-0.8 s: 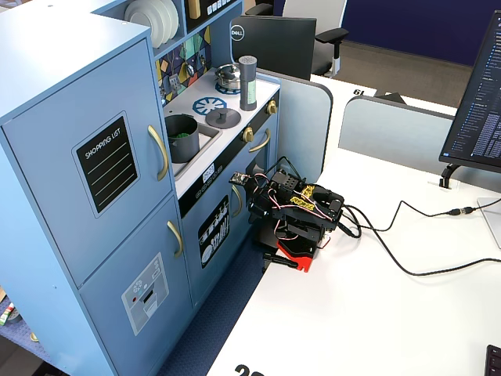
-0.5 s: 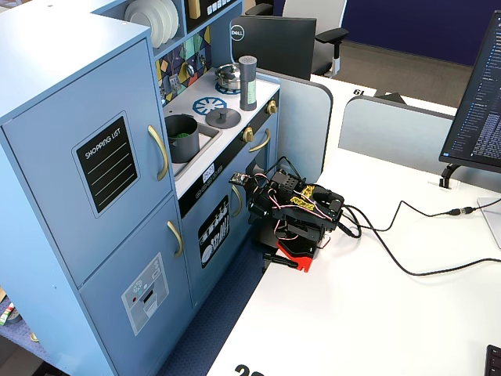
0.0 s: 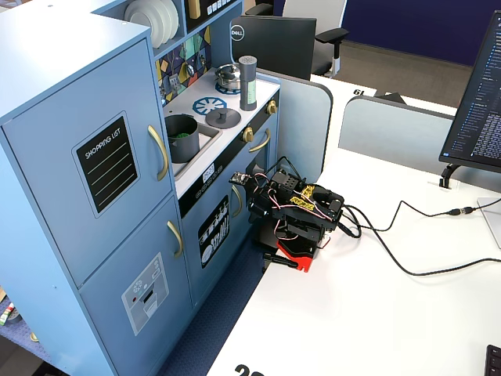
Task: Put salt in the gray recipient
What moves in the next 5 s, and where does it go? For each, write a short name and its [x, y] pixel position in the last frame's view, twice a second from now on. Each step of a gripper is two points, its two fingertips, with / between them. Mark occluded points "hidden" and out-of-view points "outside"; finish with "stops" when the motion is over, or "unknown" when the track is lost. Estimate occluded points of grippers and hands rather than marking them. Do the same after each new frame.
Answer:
gray salt shaker: [248, 83] [248, 83] [248, 83] [248, 83] [248, 83] [245, 81] [235, 72] [207, 85] [179, 101] [173, 102] [170, 105]
black robot gripper: [250, 222]/[253, 220] [257, 172]/[263, 171] [247, 119]/[264, 121] [237, 94]/[260, 96] [232, 87]/[256, 87] [231, 81]/[251, 80] [222, 68]/[240, 72] [195, 73]/[208, 87] [168, 85]/[170, 110] [165, 87]/[165, 112] [161, 90]/[161, 115]

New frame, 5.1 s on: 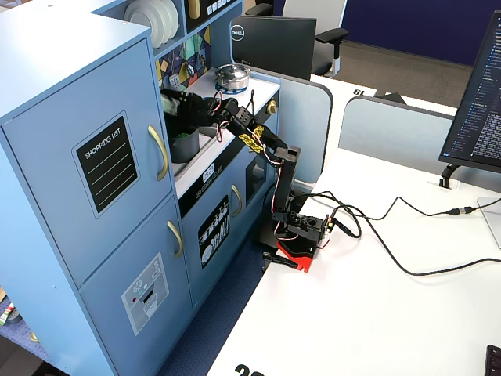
gray salt shaker: [169, 105] [168, 105] [167, 104] [196, 68] [226, 74] [244, 78] [245, 80] stops
black robot gripper: [160, 90]/[160, 115] [158, 89]/[160, 115] [158, 88]/[160, 114] [193, 57]/[200, 75] [218, 70]/[231, 75] [233, 79]/[250, 76] [233, 80]/[251, 78] [233, 84]/[252, 82] [233, 92]/[254, 88] [233, 99]/[257, 95] [243, 180]/[250, 179]

